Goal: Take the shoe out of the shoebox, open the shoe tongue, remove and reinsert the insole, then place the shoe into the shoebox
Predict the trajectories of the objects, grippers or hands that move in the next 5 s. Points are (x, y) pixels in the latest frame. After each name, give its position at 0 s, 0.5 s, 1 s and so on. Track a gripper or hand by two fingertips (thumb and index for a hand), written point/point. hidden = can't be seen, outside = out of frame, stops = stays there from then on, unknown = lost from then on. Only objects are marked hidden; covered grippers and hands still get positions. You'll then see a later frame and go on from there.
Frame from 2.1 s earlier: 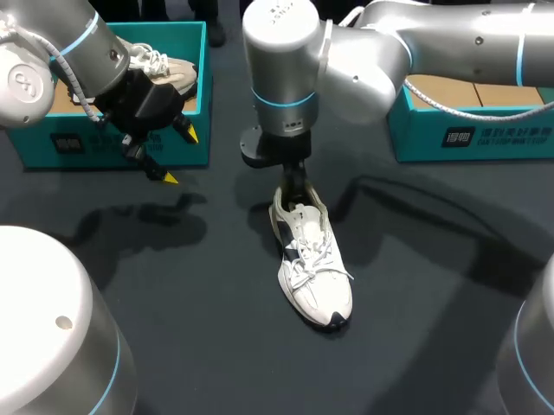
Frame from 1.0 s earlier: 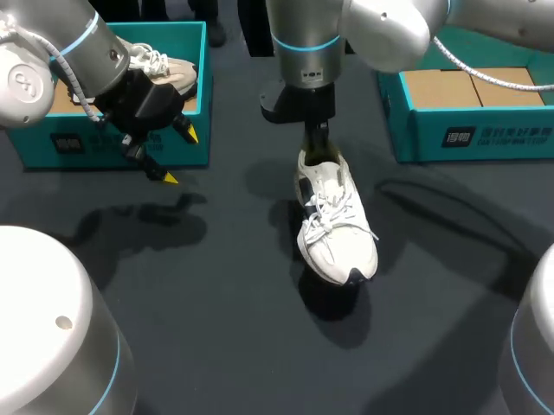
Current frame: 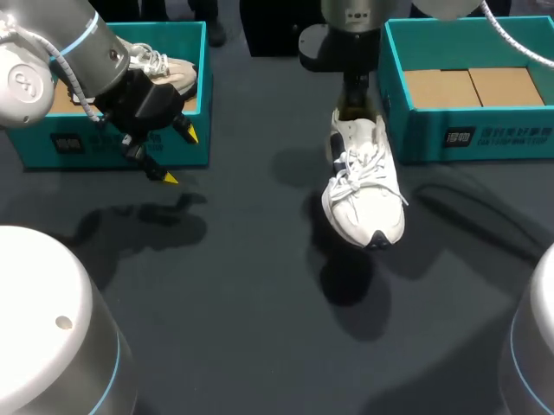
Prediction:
white sneaker with black toe tip: (363, 177) (389, 123) (427, 96) (478, 68) (508, 50) (519, 36) (525, 20) (508, 16) (502, 11) (501, 20) (500, 32)
robot's right gripper: (355, 111)/(356, 105) (384, 59)/(385, 52) (397, 53)/(398, 46) (468, 11)/(468, 5) outside outside outside outside outside outside outside

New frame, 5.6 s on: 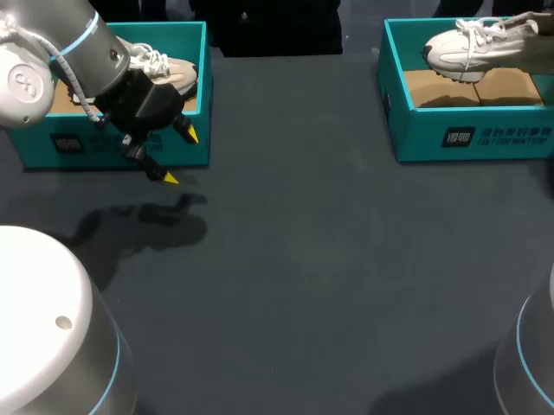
white sneaker with black toe tip: (499, 46) (493, 68) (493, 81) (486, 94) (482, 104) (481, 110) stops
bystander's hand: outside outside (394, 0)/(378, 25) (387, 0)/(367, 40) outside outside outside (272, 10)/(280, 14) (238, 17)/(247, 17) stops
robot's right gripper: outside outside outside outside (550, 106)/outside (543, 115)/(550, 114) (537, 119)/(545, 119) (531, 116)/(551, 114) (527, 102)/outside (529, 80)/outside (522, 82)/outside

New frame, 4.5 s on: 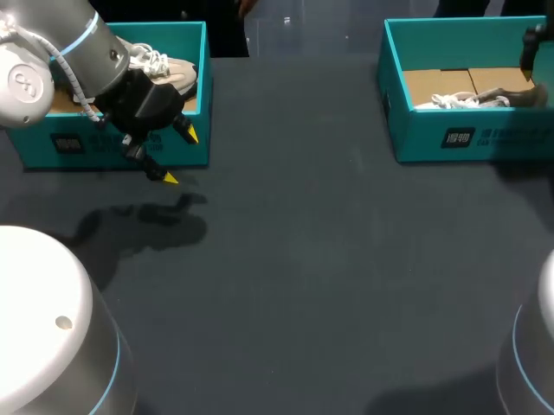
bystander's hand: (241, 16)/(248, 14) (241, 17)/(248, 15) (241, 21)/(248, 22) (241, 24)/(248, 27) (245, 18)/(253, 21) (244, 13)/(251, 14) outside outside outside (177, 13)/(164, 19) outside
robot's left gripper: (192, 146)/(175, 182) (192, 146)/(175, 182) (192, 146)/(175, 182) (192, 146)/(175, 182) (181, 135)/(157, 171) (146, 100)/(112, 128) (121, 83)/(81, 103) (113, 75)/(71, 93) (95, 63)/(52, 65) (92, 51)/(51, 51) (85, 50)/(45, 46)
robot's right gripper: (529, 80)/outside (522, 82)/outside (500, 111)/(552, 111) (482, 133)/(535, 134) (478, 138)/(532, 141) stops

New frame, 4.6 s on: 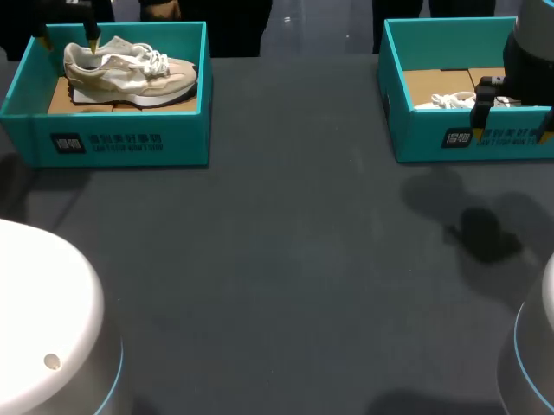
beige and white sneaker: (129, 74) (129, 74) (129, 74) (129, 74) (129, 74) (129, 73) (130, 70) (125, 62) (113, 40) (105, 18) (114, 16)
bystander's hand: (177, 13)/(164, 19) outside outside outside outside outside outside (342, 2)/(333, 16) (352, 1)/(342, 15) outside outside
robot's left gripper: (92, 51)/(52, 48) (86, 49)/(46, 45) (87, 52)/(47, 50) (89, 60)/(53, 60) (88, 74)/(59, 74) (85, 80)/(61, 80) (77, 76)/(64, 76) (71, 75)/(63, 75) (54, 48)/(47, 48) (40, 23)/(33, 23) (41, 11)/(32, 10)

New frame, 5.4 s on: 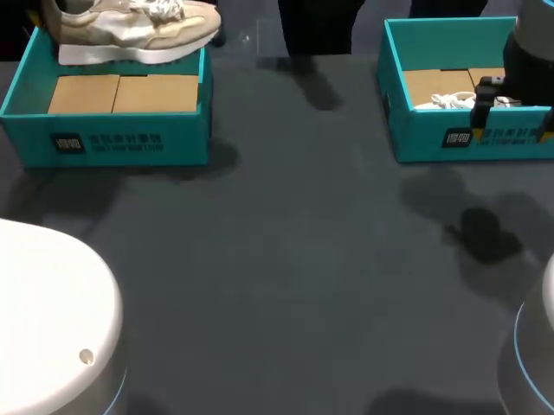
beige and white sneaker: (127, 24) (157, 64) (186, 105) (210, 131) (250, 180) (273, 203) (295, 227) (310, 244) (315, 252) stops
bystander's hand: outside outside outside outside (285, 35)/(279, 50) (286, 18)/(281, 29) (287, 4)/(282, 12) outside outside outside outside
robot's left gripper: (53, 32)/(44, 31) (55, 55)/(45, 54) (99, 108)/(89, 106) (122, 132)/(112, 131) (158, 168)/(148, 167) (182, 189)/(173, 187) (210, 217)/(201, 215) (232, 232)/(224, 230) (237, 244)/(229, 242) (242, 243)/(220, 239) (245, 217)/(194, 222)

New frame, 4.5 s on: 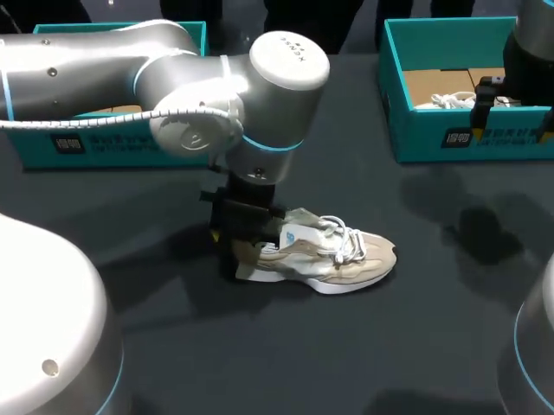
bystander's hand: outside outside outside outside outside (315, 5)/(302, 11) outside (306, 18)/(285, 30) (285, 26)/(265, 40) (262, 23)/(243, 35) outside
robot's left gripper: (242, 243)/(220, 239) (245, 217)/(194, 222) (210, 201)/(160, 223) (191, 198)/(153, 233) (184, 206)/(160, 246) (183, 217)/(170, 257) (192, 222)/(188, 259) (200, 224)/(197, 259) (222, 227)/(219, 262) (229, 230)/(224, 266) (241, 232)/(235, 266)

